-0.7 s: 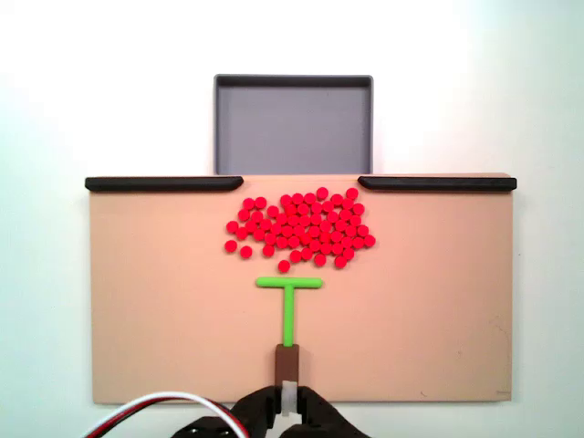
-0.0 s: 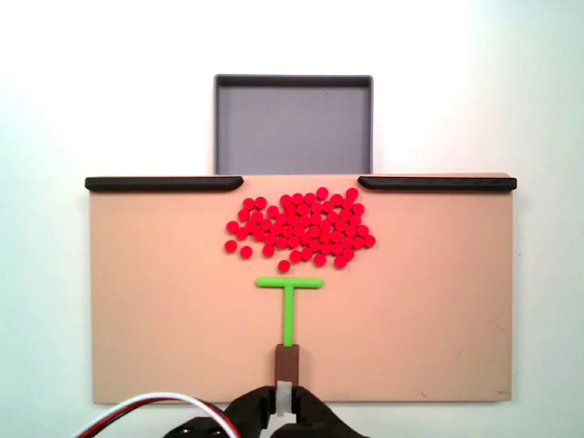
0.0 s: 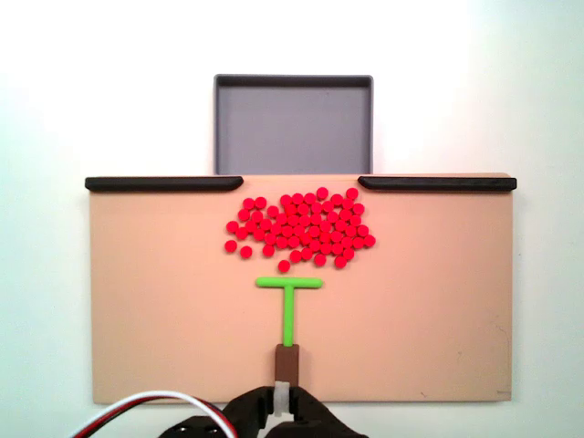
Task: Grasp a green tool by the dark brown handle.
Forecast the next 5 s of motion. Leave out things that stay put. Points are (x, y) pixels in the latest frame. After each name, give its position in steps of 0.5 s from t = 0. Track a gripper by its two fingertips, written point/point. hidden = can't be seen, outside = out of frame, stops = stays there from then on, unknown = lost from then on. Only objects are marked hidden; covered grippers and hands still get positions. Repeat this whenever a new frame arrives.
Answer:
black robot gripper: (277, 383)/(287, 383) (276, 383)/(285, 383) (275, 383)/(283, 383) (274, 383)/(282, 383) (282, 385)/(291, 386) (291, 387)/(299, 388) (244, 380)/(303, 381) (261, 371)/(320, 373) (257, 363)/(312, 363) (260, 360)/(308, 359) (268, 361)/(306, 361)

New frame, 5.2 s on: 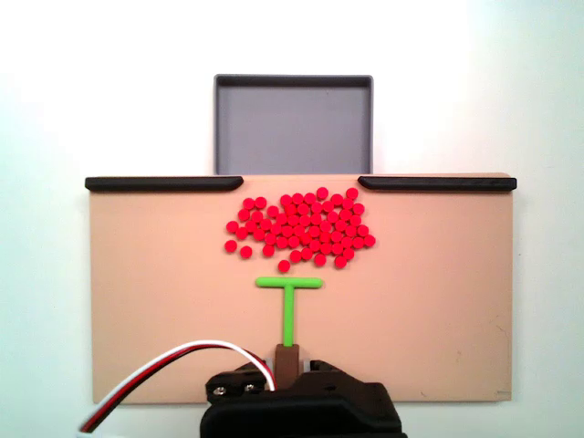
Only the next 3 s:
green T-shaped tool with brown handle: (288, 332) (288, 331) (283, 331) (278, 337) (279, 339) (294, 339) (297, 339)
black robot gripper: (271, 361)/(306, 361) (276, 362)/(304, 361) (269, 362)/(297, 361) (263, 370)/(294, 369) (264, 373)/(297, 372) (279, 372)/(313, 371) (282, 372)/(316, 371)

